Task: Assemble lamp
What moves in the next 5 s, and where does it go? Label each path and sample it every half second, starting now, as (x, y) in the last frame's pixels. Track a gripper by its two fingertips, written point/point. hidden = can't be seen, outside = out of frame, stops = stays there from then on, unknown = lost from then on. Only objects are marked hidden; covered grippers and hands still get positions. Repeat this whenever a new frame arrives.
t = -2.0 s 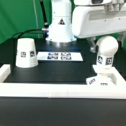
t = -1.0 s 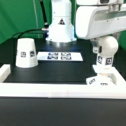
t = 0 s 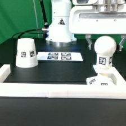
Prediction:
gripper: (95, 49)/(116, 50) (99, 48)/(117, 51) (100, 48)/(119, 51) (97, 49)/(122, 50) (96, 51)/(121, 49) (97, 51)/(117, 49) (99, 52)/(112, 49) (99, 52)/(114, 49) (96, 50)/(117, 49) (95, 50)/(116, 51) (99, 49)/(115, 52)

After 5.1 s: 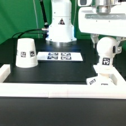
white lamp bulb: (107, 52) (106, 53) (106, 53) (106, 53) (106, 53) (106, 53) (106, 53) (105, 53) (104, 53) (105, 53) (105, 53)
gripper: (99, 49)/(115, 52) (97, 49)/(119, 52) (95, 50)/(120, 51) (95, 51)/(119, 50) (97, 52)/(116, 49) (98, 53)/(112, 49) (99, 52)/(112, 49) (94, 51)/(114, 50) (93, 50)/(114, 50) (97, 50)/(115, 51) (100, 49)/(113, 52)

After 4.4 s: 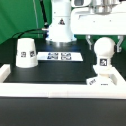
gripper: (96, 50)/(115, 51) (100, 49)/(114, 52) (99, 49)/(117, 52) (97, 51)/(121, 52) (95, 52)/(120, 51) (96, 52)/(118, 50) (98, 53)/(115, 50) (100, 53)/(113, 50) (97, 52)/(115, 51) (93, 51)/(115, 52) (95, 51)/(114, 53)

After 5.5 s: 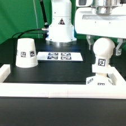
gripper: (96, 51)/(114, 54) (90, 34)/(115, 35) (86, 26)/(110, 26) (72, 30)/(94, 30) (57, 31)/(77, 31) (55, 33)/(75, 33) (33, 34)/(50, 35) (29, 35)/(46, 36) (30, 37)/(45, 39) (28, 40)/(43, 42) (26, 43)/(41, 46)

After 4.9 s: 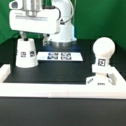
white lamp shade: (27, 53) (27, 54) (27, 53) (34, 45) (52, 27) (60, 24) (72, 19) (92, 13) (107, 14) (108, 19) (106, 32)
gripper: (26, 43)/(42, 45) (30, 44)/(37, 45) (33, 44)/(34, 44) (43, 38)/(44, 38) (60, 15)/(61, 15) (72, 10)/(73, 9) (74, 9)/(75, 9) outside (119, 1)/(121, 1) (119, 3)/(121, 3) (117, 18)/(118, 18)

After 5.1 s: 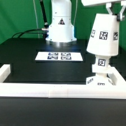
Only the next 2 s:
white lamp shade: (105, 35) (104, 45) (104, 56) stops
gripper: (116, 21)/(118, 21) (117, 33)/(118, 32) (116, 36)/(119, 36) (105, 30)/outside (104, 17)/outside

